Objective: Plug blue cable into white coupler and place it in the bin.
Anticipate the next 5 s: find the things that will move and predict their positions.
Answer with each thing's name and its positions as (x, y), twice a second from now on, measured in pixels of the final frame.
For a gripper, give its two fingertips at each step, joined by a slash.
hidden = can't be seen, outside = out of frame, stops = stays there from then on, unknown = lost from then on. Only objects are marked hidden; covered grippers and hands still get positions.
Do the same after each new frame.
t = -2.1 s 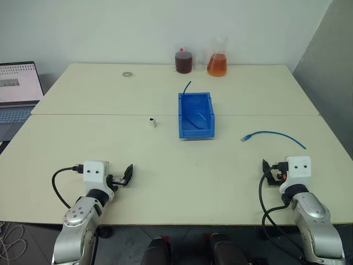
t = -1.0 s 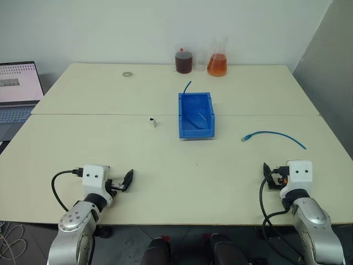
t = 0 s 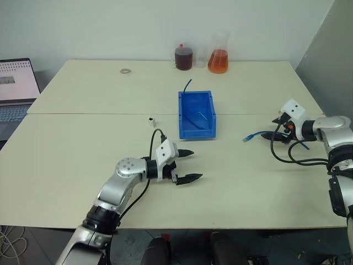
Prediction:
blue network cable: (274, 134) (274, 134) (272, 132) (269, 132) (267, 138) (266, 145) (247, 153) (218, 165) (205, 173) stops
left gripper: (194, 153)/(203, 174) (189, 158)/(199, 179) (189, 158)/(200, 178) (189, 158)/(200, 178) (187, 159)/(198, 179) (185, 157)/(197, 177) (166, 168)/(182, 185) (140, 185)/(162, 198) (138, 196)/(161, 208) (132, 187)/(152, 203) (128, 152)/(142, 169)
right gripper: (260, 135)/(272, 121) (269, 134)/(285, 128) (266, 138)/(281, 131) (249, 138)/(260, 128) (246, 138)/(253, 130) (246, 137)/(248, 134) (226, 146)/(228, 144) (196, 162)/(197, 159) (184, 176)/(184, 169) (195, 181)/(195, 160) (210, 174)/(210, 150)

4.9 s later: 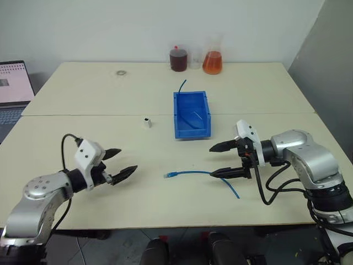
blue network cable: (206, 173) (206, 173) (206, 173) (208, 176) (234, 139) (258, 98) (263, 100) (263, 102) (263, 102) (265, 101) (268, 102)
left gripper: (122, 150)/(138, 166) (153, 160)/(158, 181) (165, 167)/(166, 185) (170, 177)/(171, 181) (184, 144)/(185, 147) (202, 120)/(204, 123) (206, 123)/(208, 125) (208, 124)/(210, 127) (206, 126)/(210, 131) (176, 132)/(188, 141) (142, 133)/(160, 142)
right gripper: (210, 174)/(209, 150) (212, 174)/(212, 150) (215, 175)/(216, 151) (216, 176)/(218, 152) (214, 160)/(219, 139) (208, 141)/(215, 129) (209, 128)/(213, 119) (208, 124)/(210, 120) (206, 121)/(208, 119) (209, 120)/(211, 118) (212, 120)/(214, 118)

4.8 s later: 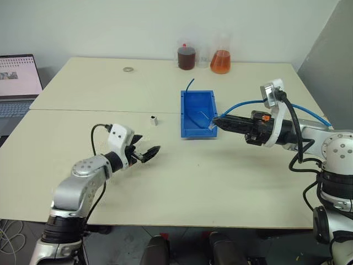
blue network cable: (268, 102) (268, 102) (268, 101) (269, 101) (269, 102) (266, 107) (249, 123) (240, 134) (234, 137) (232, 135) (229, 137)
small white coupler: (154, 120) (154, 120) (155, 121) (157, 121) (159, 126) (170, 150) (188, 173) (190, 170) stops
left gripper: (143, 136)/(161, 146) (140, 130)/(159, 135) (144, 127)/(160, 131) (149, 123)/(160, 127) (155, 126)/(163, 129) (167, 149)/(174, 155) (186, 172)/(190, 180) (188, 168)/(192, 176) (190, 165)/(194, 173) stops
right gripper: (212, 121)/(214, 119) (212, 119)/(214, 116) (213, 118)/(215, 116) (214, 118)/(216, 116) (214, 119)/(216, 116) (213, 123)/(214, 121) (197, 147)/(199, 143) (196, 158)/(197, 153) (193, 162)/(194, 157) (190, 160)/(191, 155) (190, 164)/(190, 158)

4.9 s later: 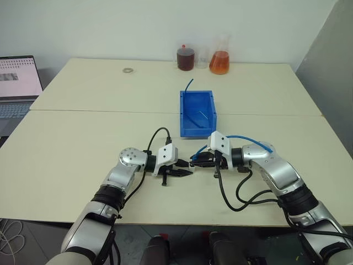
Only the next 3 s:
blue network cable: (229, 137) (227, 137) (224, 137) (222, 136) (225, 132) (234, 105) (235, 73)
small white coupler: (192, 167) (191, 167) (190, 168) (189, 168) (191, 164) (194, 137) (192, 104)
left gripper: (189, 165)/(193, 173) (189, 165)/(192, 173) (188, 165)/(192, 173) (187, 164)/(191, 173) (182, 160)/(186, 176) (165, 140)/(176, 159) (152, 116)/(172, 129)
right gripper: (190, 163)/(190, 158) (189, 164)/(189, 159) (188, 165)/(188, 160) (186, 166)/(187, 160) (188, 160)/(189, 155) (193, 130)/(194, 126) (194, 97)/(195, 94)

